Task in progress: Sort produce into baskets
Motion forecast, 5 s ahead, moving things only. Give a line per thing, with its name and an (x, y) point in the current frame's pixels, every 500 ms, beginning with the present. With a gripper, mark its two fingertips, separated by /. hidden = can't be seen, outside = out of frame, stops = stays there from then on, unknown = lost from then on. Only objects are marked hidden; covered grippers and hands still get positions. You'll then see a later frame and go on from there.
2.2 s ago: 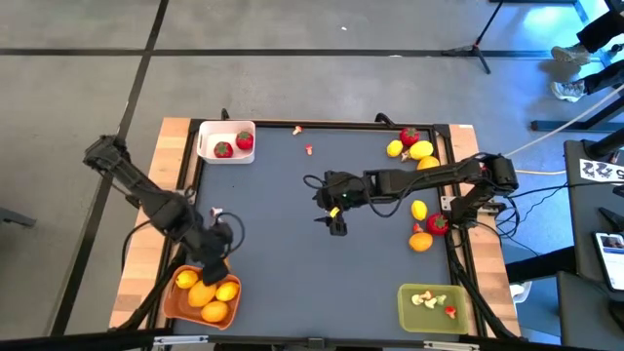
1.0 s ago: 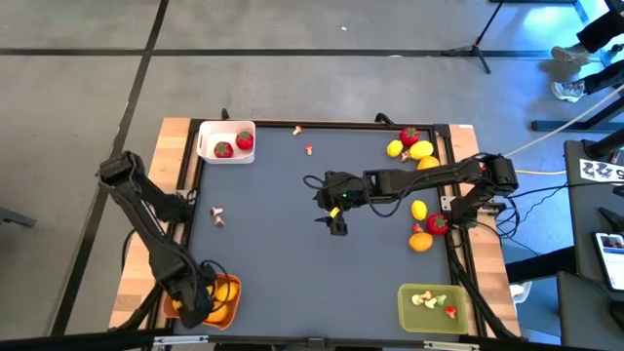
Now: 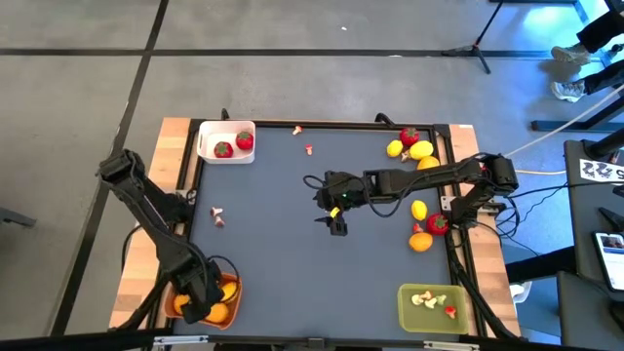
beige toy mushroom: (219, 221) hidden hidden hidden hidden hidden hidden (275, 230) (283, 231) stops
robot's left gripper: (179, 291)/(187, 310) (212, 254)/(219, 271) (232, 230)/(241, 246) (215, 219)/(231, 228) (216, 219)/(228, 226) (220, 222)/(226, 225) (238, 224)/(240, 227) (270, 229)/(270, 233) (283, 231)/(282, 236) stops
robot's right gripper: (315, 221)/(314, 200) (315, 219)/(314, 199) (314, 203)/(318, 184) (314, 204)/(318, 184) (314, 204)/(318, 184) (314, 204)/(318, 184) (313, 204)/(317, 184) (298, 217)/(298, 197) (291, 234)/(286, 214) (292, 237)/(287, 224) (288, 234)/(286, 228)

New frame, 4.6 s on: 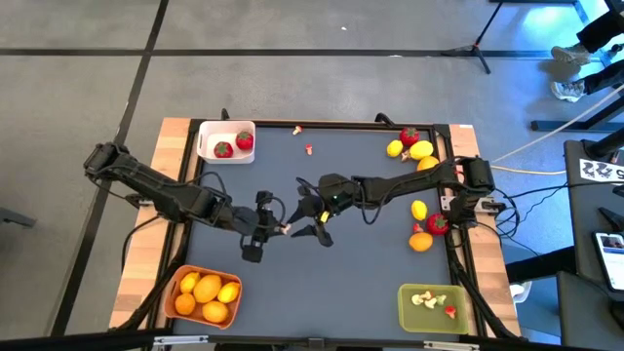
beige toy mushroom: (286, 229) (285, 229) (285, 230) (285, 230) (316, 226) (343, 264) (377, 285) hidden hidden hidden hidden
robot's left gripper: (285, 228)/(284, 233) (285, 228)/(284, 232) (285, 228)/(285, 232) (284, 223)/(284, 236) (275, 223)/(276, 236) (277, 220)/(276, 233) (279, 211)/(278, 225) (280, 208)/(278, 221) (280, 208)/(278, 221) (266, 205)/(266, 219) (225, 202)/(229, 214)
robot's right gripper: (291, 237)/(287, 225) (288, 234)/(286, 229) (287, 232)/(286, 232) (288, 230)/(287, 229) (318, 227)/(318, 226) (347, 265)/(347, 264) (378, 293)/(378, 292) (410, 296)/(411, 295) (416, 299)/(420, 296) (396, 288)/(403, 278) (365, 246)/(370, 233)

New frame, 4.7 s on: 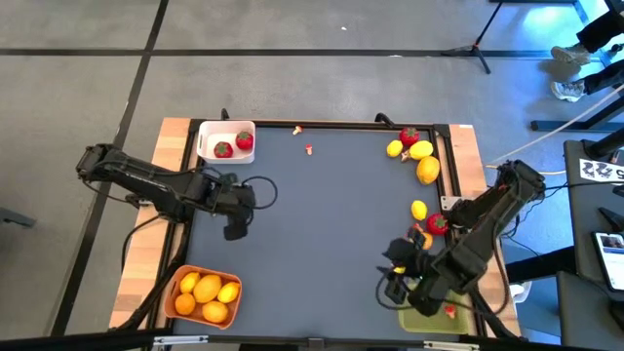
beige toy mushroom: (216, 212) hidden hidden hidden hidden (267, 214) (285, 221) stops
robot's left gripper: (245, 202)/(248, 215) (217, 206)/(222, 217) (215, 205)/(221, 215) (211, 208)/(217, 218) (215, 211)/(217, 214) (264, 216)/(265, 219) (286, 221)/(286, 225) stops
robot's right gripper: (378, 268)/(383, 256) (364, 238)/(368, 225) (362, 233)/(366, 220) (356, 235)/(360, 223) (355, 233)/(360, 220) (341, 235)/(345, 222) (311, 229)/(314, 215) (294, 233)/(295, 220) (291, 227)/(292, 220) (291, 223)/(292, 216) (289, 224)/(289, 222)

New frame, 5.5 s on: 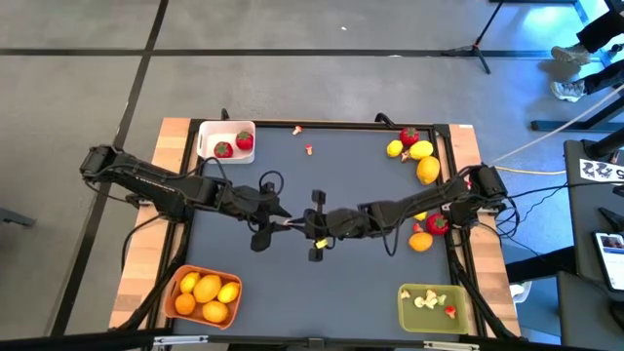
beige toy mushroom: (288, 222) (316, 237) (352, 254) (384, 273) (399, 288) hidden hidden (411, 299) stops
robot's left gripper: (291, 218)/(290, 229) (289, 221)/(288, 233) (289, 220)/(288, 233) (289, 220)/(288, 233) (293, 219)/(291, 233) (294, 219)/(291, 233) (294, 219)/(291, 233) (294, 219)/(291, 233) (293, 219)/(291, 232) (293, 201)/(295, 213) (292, 172)/(298, 182)
robot's right gripper: (288, 225)/(288, 225) (315, 233)/(315, 232) (351, 256)/(351, 255) (388, 269)/(388, 268) (403, 301)/(403, 300) (414, 307)/(414, 306) (412, 300)/(419, 296) (386, 273)/(395, 263) (362, 224)/(372, 212) (349, 180)/(359, 170) (343, 181)/(352, 172)

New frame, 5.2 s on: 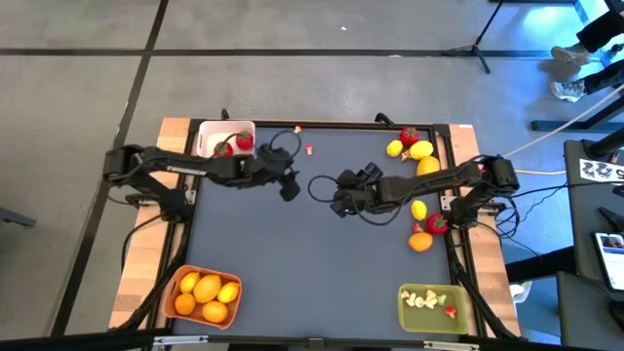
red-capped toy mushroom: (309, 149) hidden hidden hidden hidden (314, 149) (321, 168) (329, 202) (332, 218) stops
robot's left gripper: (292, 163)/(299, 173) (306, 152)/(312, 161) (309, 146)/(314, 154) (307, 144)/(312, 152) (310, 149)/(311, 152) (312, 154)/(312, 154) (317, 169)/(317, 170) (326, 207)/(326, 208) (328, 220)/(328, 221) stops
robot's right gripper: (341, 186)/(350, 177) (341, 191)/(350, 181) (341, 191)/(350, 182) (339, 196)/(348, 186) (339, 196)/(348, 186) (340, 196)/(349, 187) (340, 222)/(345, 210) (343, 226)/(349, 213) (337, 230)/(342, 215) (330, 230)/(334, 216) (332, 225)/(333, 222)

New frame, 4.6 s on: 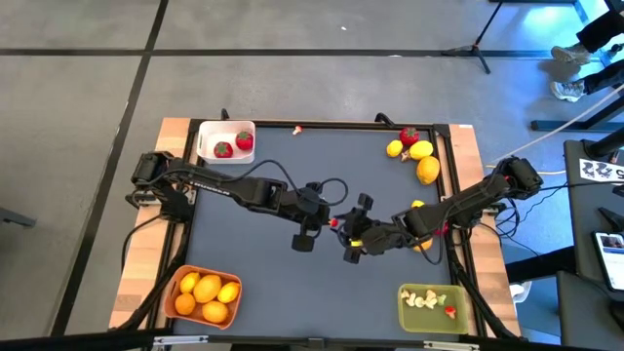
red-capped toy mushroom: (332, 222) (332, 223) (353, 240) (373, 256) (389, 265) hidden hidden hidden hidden (423, 292) (423, 292)
robot's left gripper: (329, 223)/(329, 223) (330, 224)/(330, 226) (323, 221)/(321, 232) (319, 221)/(317, 233) (320, 221)/(317, 232) (323, 221)/(321, 232) (323, 221)/(320, 232) (323, 220)/(320, 231) (315, 185)/(315, 196) (299, 136)/(304, 145) (294, 130)/(300, 137)
robot's right gripper: (331, 229)/(334, 218) (332, 225)/(333, 222) (338, 230)/(339, 227) (369, 253)/(370, 250) (402, 274)/(403, 271) (417, 289)/(419, 287) (419, 294)/(422, 292) (422, 293)/(432, 286) (400, 277)/(407, 267) (388, 256)/(394, 244) (388, 254)/(394, 242)

